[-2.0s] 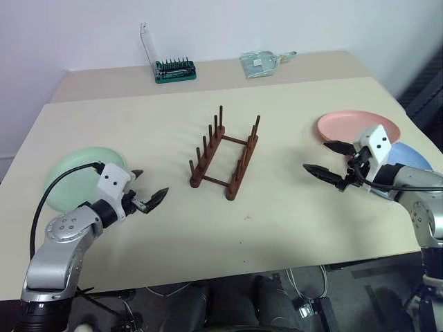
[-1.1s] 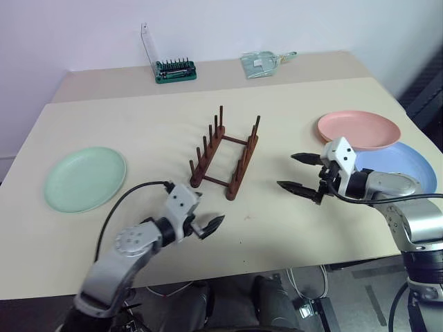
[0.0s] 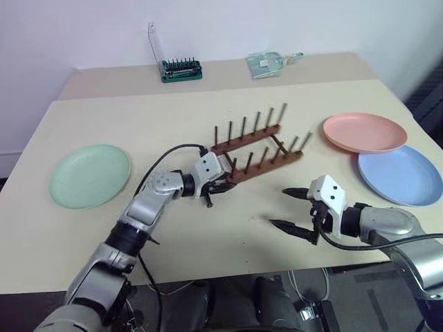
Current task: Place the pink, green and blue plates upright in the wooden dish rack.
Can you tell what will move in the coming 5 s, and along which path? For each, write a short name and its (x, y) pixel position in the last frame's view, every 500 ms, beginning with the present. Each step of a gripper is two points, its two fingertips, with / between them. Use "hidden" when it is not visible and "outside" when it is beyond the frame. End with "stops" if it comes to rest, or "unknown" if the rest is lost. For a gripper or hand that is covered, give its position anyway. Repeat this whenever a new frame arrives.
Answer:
wooden dish rack: (259, 148) (276, 163) (271, 160) (268, 152) (265, 142) (263, 139) stops
pink plate: (365, 133) (365, 133) (360, 132) (360, 132) (360, 132) (360, 132) (359, 127) (364, 107) (359, 33) (316, 77) (309, 94)
green plate: (90, 176) (90, 176) (88, 178) (88, 178) (88, 178) (87, 179) (85, 181) stops
blue plate: (400, 175) (400, 175) (396, 173) (396, 173) (396, 173) (396, 173) stops
left gripper: (231, 174)/(237, 184) (237, 178)/(241, 190) (216, 177)/(219, 190) (233, 175)/(238, 182) (237, 166)/(242, 170) (237, 167)/(241, 170) (262, 180)/(263, 182) (257, 178)/(258, 181) (238, 169)/(239, 172) (231, 174)/(233, 176) (233, 175)/(234, 177)
right gripper: (282, 191)/(269, 220) (290, 191)/(271, 219) (306, 196)/(300, 203) (304, 179)/(300, 183) (304, 166)/(301, 170) (327, 164)/(322, 168) (377, 136)/(369, 149) (364, 142)/(364, 147) (343, 77)/(339, 82) (325, 109)/(321, 112) (334, 92)/(325, 104)

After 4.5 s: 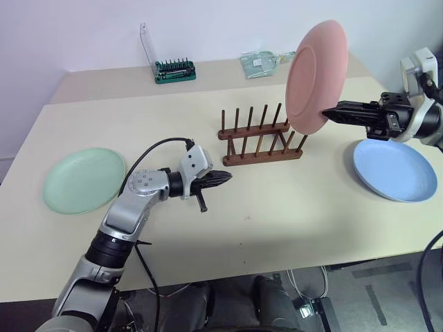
wooden dish rack: (262, 138) (262, 138) (262, 138) (261, 138) (261, 138) (260, 138) (255, 138) (251, 137) stops
pink plate: (316, 77) (309, 94) (301, 111) (300, 111) (300, 111) (299, 111) (295, 110) (291, 109) stops
green plate: (84, 181) (83, 181) (82, 182) (82, 181) (83, 180) (87, 174) (148, 128) (205, 84) (210, 79) (262, 43) (259, 72)
blue plate: (395, 169) (395, 169) (395, 169) (393, 169) (392, 169) (390, 169) (386, 166) (382, 164) stops
left gripper: (231, 174)/(233, 176) (233, 175)/(234, 177) (234, 176)/(235, 178) (179, 182)/(182, 188) (114, 189)/(117, 198) (60, 193)/(64, 201) (114, 129)/(116, 134) (165, 68)/(163, 73) (154, 41)/(156, 53) (154, 127)/(171, 138) (187, 160)/(199, 174)
right gripper: (325, 109)/(321, 112) (334, 92)/(325, 104) (343, 75)/(328, 97) (324, 107)/(310, 134) (278, 136)/(268, 167) (242, 160)/(236, 195) (230, 138)/(229, 159) (218, 118)/(221, 123) (221, 119)/(224, 122) (256, 66)/(251, 68) (256, 90)/(252, 92)

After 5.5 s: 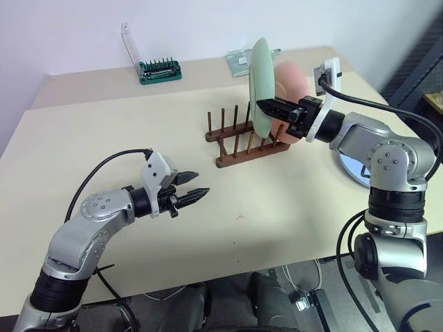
green plate: (262, 88) (249, 84) (250, 96) (253, 110) (258, 111) (257, 111) (256, 111) (258, 111) (255, 111) (252, 110) (257, 109)
blue plate: (380, 163) (380, 163) (380, 163) (381, 164) (388, 166) (389, 161) (347, 120) (242, 36) (226, 72) (223, 95) (225, 120)
left gripper: (199, 174)/(210, 189) (202, 172)/(213, 187) (203, 172)/(213, 186) (204, 173)/(215, 188) (212, 176)/(221, 194) (221, 179)/(229, 197) (217, 181)/(226, 199) (210, 182)/(219, 199) stops
right gripper: (260, 100)/(256, 102) (255, 101)/(251, 103) (261, 108)/(257, 111) (284, 102)/(270, 118) (359, 139)/(338, 166) (365, 173)/(352, 184) (338, 134)/(333, 140) (267, 53)/(260, 57) (240, 57)/(235, 60) (228, 71)/(224, 74) (239, 80)/(232, 90)

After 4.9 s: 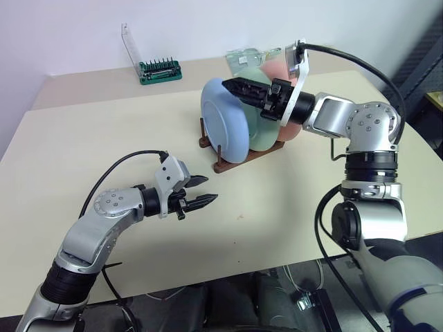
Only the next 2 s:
green plate: (254, 109) (267, 109) (267, 109) (267, 109) (258, 111)
right gripper: (227, 80)/(221, 83) (287, 79)/(272, 119) (306, 126)/(301, 135) (301, 131)/(299, 134) (284, 123)/(283, 126)

